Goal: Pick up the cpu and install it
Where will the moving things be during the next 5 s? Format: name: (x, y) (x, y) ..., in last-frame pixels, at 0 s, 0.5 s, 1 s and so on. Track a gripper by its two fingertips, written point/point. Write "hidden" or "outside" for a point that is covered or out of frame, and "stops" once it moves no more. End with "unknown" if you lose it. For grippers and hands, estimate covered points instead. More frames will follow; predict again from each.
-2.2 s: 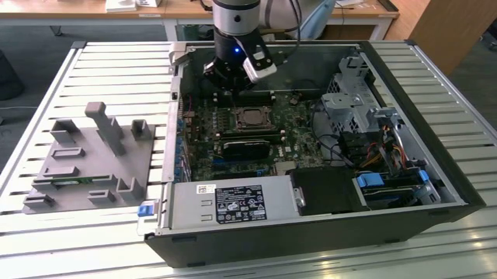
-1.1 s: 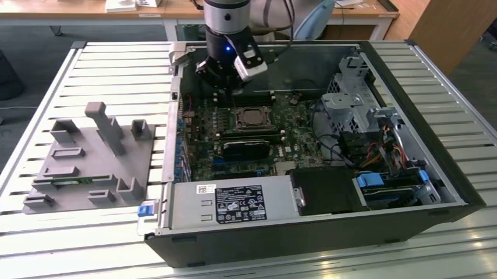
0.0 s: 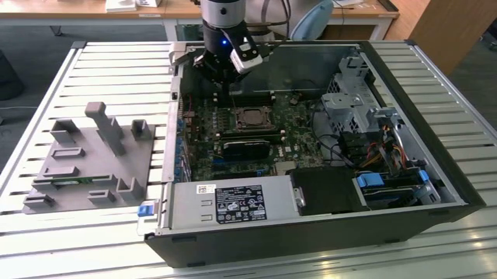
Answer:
metal CPU socket lever: (234, 100) (236, 99) (240, 100) (248, 102) stops
gripper: (226, 99)/(226, 99) (231, 98)/(231, 98) (239, 98)/(238, 98) (240, 98)/(240, 98) (240, 98)/(240, 98) (243, 100)/(243, 100) (245, 102)/(245, 102) (245, 103)/(245, 103) (248, 103)/(248, 103) stops

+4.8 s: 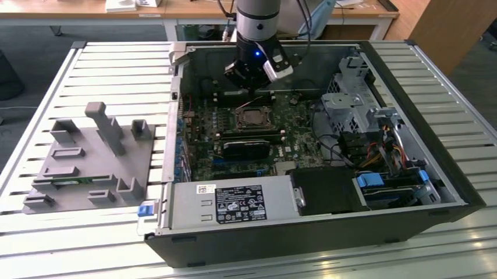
gripper: (250, 103)/(250, 103) (252, 103)/(252, 103) (254, 105)/(254, 105) (255, 106)/(255, 106) stops

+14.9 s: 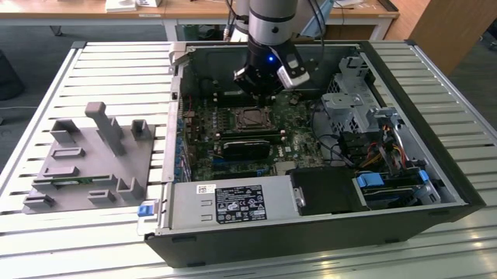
gripper: (260, 110)/(260, 110) (261, 112)/(260, 112) (261, 114)/(261, 114) (261, 114)/(261, 114) (262, 115)/(261, 115) (262, 117)/(262, 117) (262, 118)/(261, 118) (261, 120)/(261, 120) (262, 123)/(261, 123) (260, 126)/(260, 126) (252, 127)/(251, 127)

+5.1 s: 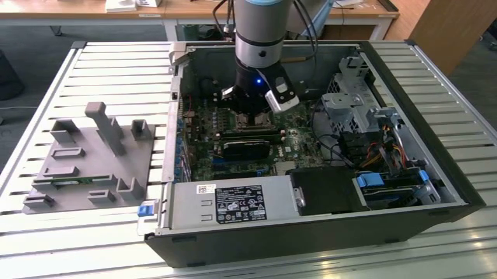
gripper: (250, 127)/(250, 127) (249, 130)/(248, 130) (248, 131)/(248, 131) (246, 132)/(246, 132) (244, 134)/(244, 134) (243, 134)/(243, 134) (241, 133)/(241, 133) stops

